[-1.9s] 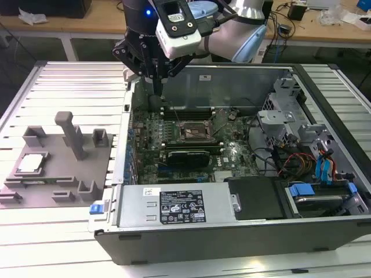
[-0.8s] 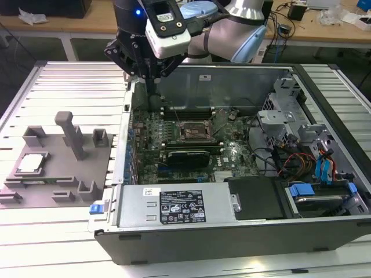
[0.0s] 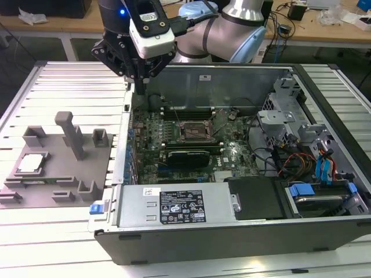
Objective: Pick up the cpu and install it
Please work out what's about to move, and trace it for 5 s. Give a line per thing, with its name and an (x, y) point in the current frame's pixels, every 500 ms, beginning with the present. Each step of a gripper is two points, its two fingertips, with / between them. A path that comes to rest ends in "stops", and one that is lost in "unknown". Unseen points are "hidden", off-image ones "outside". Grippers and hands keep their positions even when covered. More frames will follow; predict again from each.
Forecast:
gripper: (143, 95)/(143, 95) (137, 96)/(136, 96) (131, 96)/(130, 96) (124, 96)/(124, 96) (120, 96)/(119, 96) (116, 96)/(116, 96) (113, 96)/(113, 96) (110, 96)/(109, 96) (102, 96)/(102, 96) (90, 97)/(90, 97) (78, 98)/(78, 98)

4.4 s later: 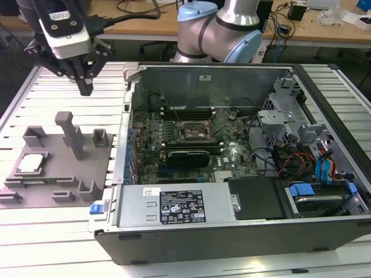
gripper: (92, 97)/(92, 97) (81, 98)/(81, 98) (70, 100)/(70, 100) (60, 103)/(59, 103) (50, 106)/(49, 106) (39, 110)/(39, 110) (26, 116)/(26, 116) (22, 120)/(22, 120) (18, 125)/(18, 125) (17, 129)/(17, 129) (18, 134)/(18, 134)

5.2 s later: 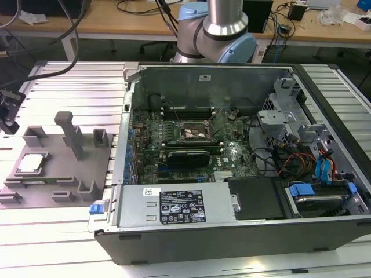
gripper: (18, 134)/(18, 134) (20, 137)/(20, 137) (23, 141)/(22, 141) (25, 144)/(24, 144) (27, 148)/(26, 148) (28, 152)/(28, 152) (28, 152)/(28, 152) (28, 152)/(28, 152) (26, 148)/(25, 148) stops

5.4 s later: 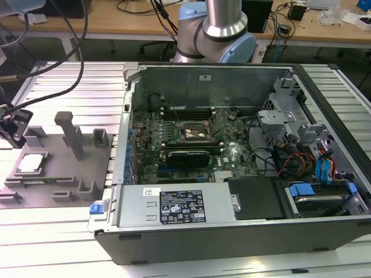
gripper: (25, 148)/(25, 148) (26, 149)/(25, 149) (27, 151)/(27, 151) (30, 154)/(29, 154) (32, 156)/(32, 156) (34, 159)/(34, 159) (36, 161)/(36, 161) (37, 164)/(37, 164) (35, 165)/(35, 165) stops

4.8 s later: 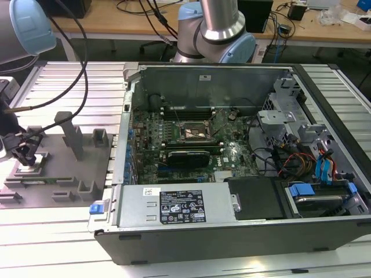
gripper: (35, 165)/(34, 165) (39, 165)/(29, 164) (44, 164)/(24, 164) stops

